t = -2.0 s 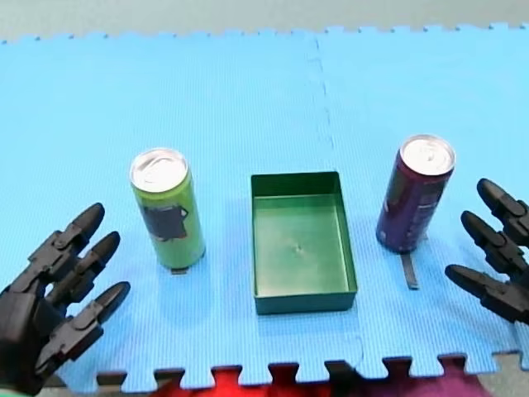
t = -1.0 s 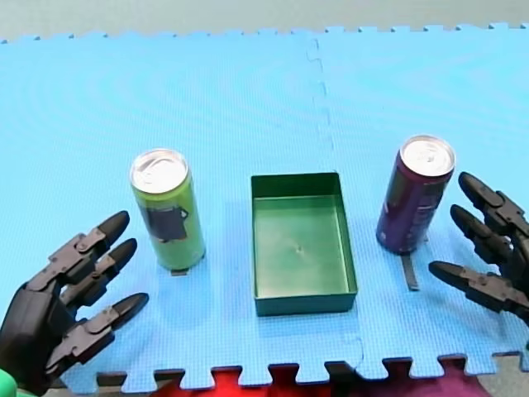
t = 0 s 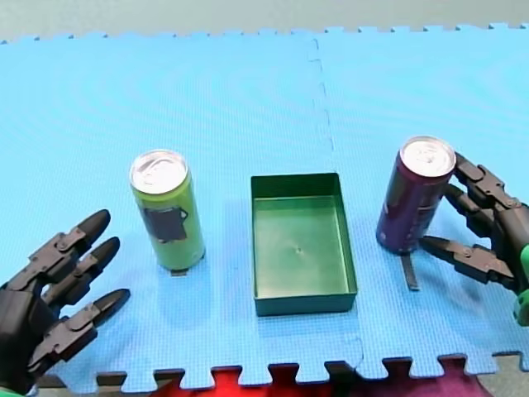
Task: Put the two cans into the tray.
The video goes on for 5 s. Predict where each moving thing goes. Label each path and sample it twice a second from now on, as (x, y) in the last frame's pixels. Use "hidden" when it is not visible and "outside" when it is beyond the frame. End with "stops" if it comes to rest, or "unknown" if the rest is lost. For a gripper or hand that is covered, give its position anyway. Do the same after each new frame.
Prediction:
purple can: (414, 195) (414, 195) (414, 195) (414, 195) (414, 195) (414, 194) (410, 193) (410, 192) (414, 191) (417, 182) (419, 170)
robot's left hand: (112, 262) (111, 263) (110, 260) (110, 259) (110, 259) (109, 258) (108, 259) (105, 260) (99, 260) (96, 257) (100, 256)
robot's right hand: (433, 213) (425, 212) (427, 204) (424, 194) (421, 191) (412, 193) (405, 195) (390, 198) (390, 198) (391, 196) (390, 176)

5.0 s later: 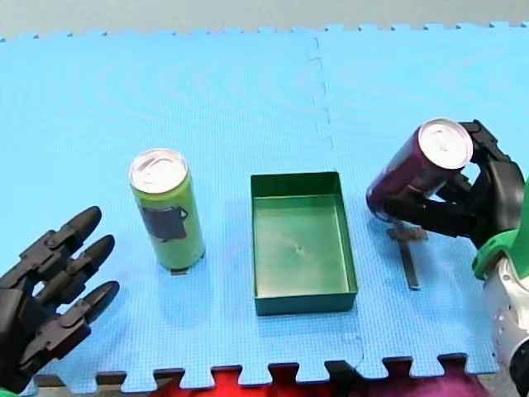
purple can: (419, 170) (418, 151) (411, 129) (382, 123) (349, 126) (315, 149) (299, 160) (295, 158) (299, 164) (303, 176) (313, 184)
robot's left hand: (100, 256) (108, 258) (110, 259) (111, 260) (108, 259) (109, 259) (108, 260) (107, 263) (102, 262) stops
robot's right hand: (390, 176) (391, 159) (383, 140) (347, 135) (316, 139) (290, 166) (278, 174) (273, 171) (277, 178) (284, 192) (297, 199)

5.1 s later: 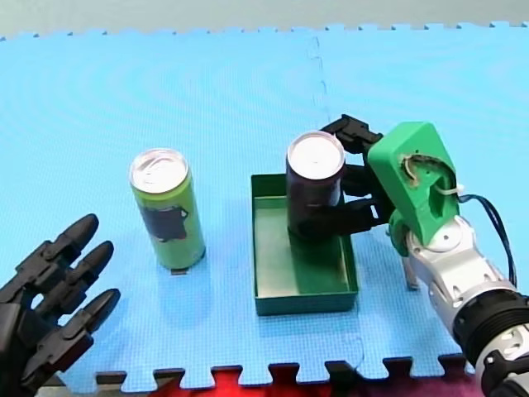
purple can: (314, 184) (322, 185) (327, 186) (328, 188) (320, 183) (313, 182) stops
robot's right hand: (298, 199) (305, 201) (310, 203) (309, 204) (308, 200) (308, 197) (308, 197) (325, 192) (343, 188) (350, 190) (402, 184)

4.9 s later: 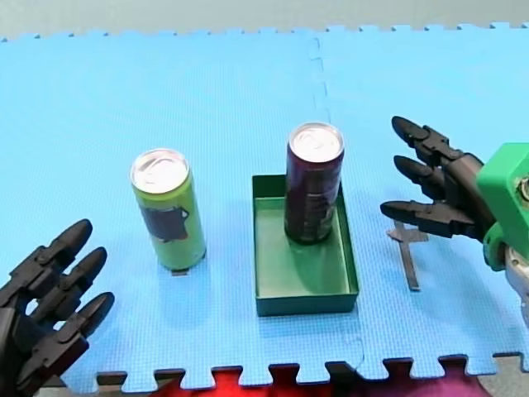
robot's left hand: (91, 267) (84, 268) (87, 255) (106, 251) (119, 261) (126, 270) (129, 264) (119, 250) (116, 239) (123, 229) (145, 210)
robot's right hand: (395, 180) (434, 197) (435, 222) (429, 225) (426, 226) (427, 224) (429, 224) (430, 224) (433, 222) stops

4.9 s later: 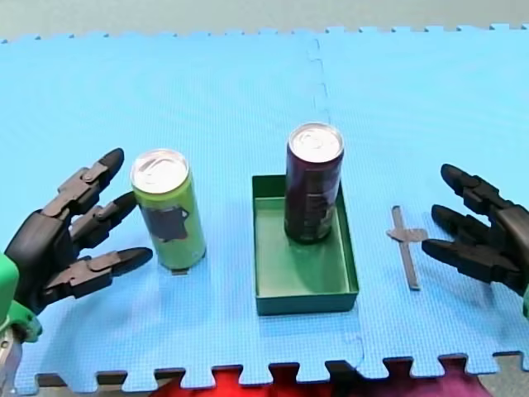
green can: (169, 210) (169, 210) (169, 210) (169, 210) (169, 210) (169, 210) (171, 208) (173, 208) (173, 208) (183, 202) (177, 192)
robot's left hand: (141, 214) (152, 202) (160, 201) (164, 206) (167, 206) (167, 204) (176, 200) (177, 200) (177, 202) (200, 197) (193, 182)
robot's right hand: (434, 221) (434, 221) (435, 221) (436, 220) (436, 219) (435, 217) (435, 219) (437, 219) (440, 218) (440, 219) (448, 216)

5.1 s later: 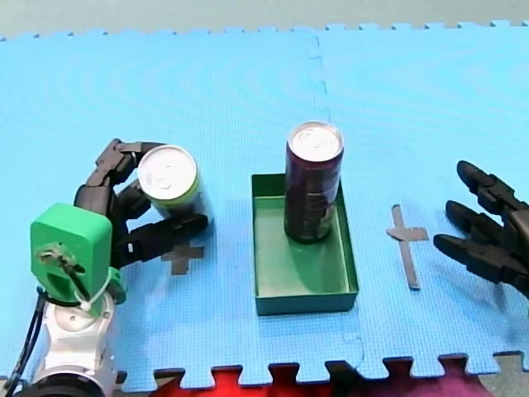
green can: (176, 191) (179, 190) (187, 193) (195, 204) (200, 196) (210, 177) (228, 161) (242, 165) (246, 166) (261, 172) (275, 186)
robot's left hand: (192, 182) (196, 182) (204, 186) (211, 200) (218, 193) (226, 171) (250, 148) (264, 160) (268, 164) (283, 171) (300, 184)
robot's right hand: (449, 216) (449, 215) (442, 218) (437, 218) (435, 218) stops

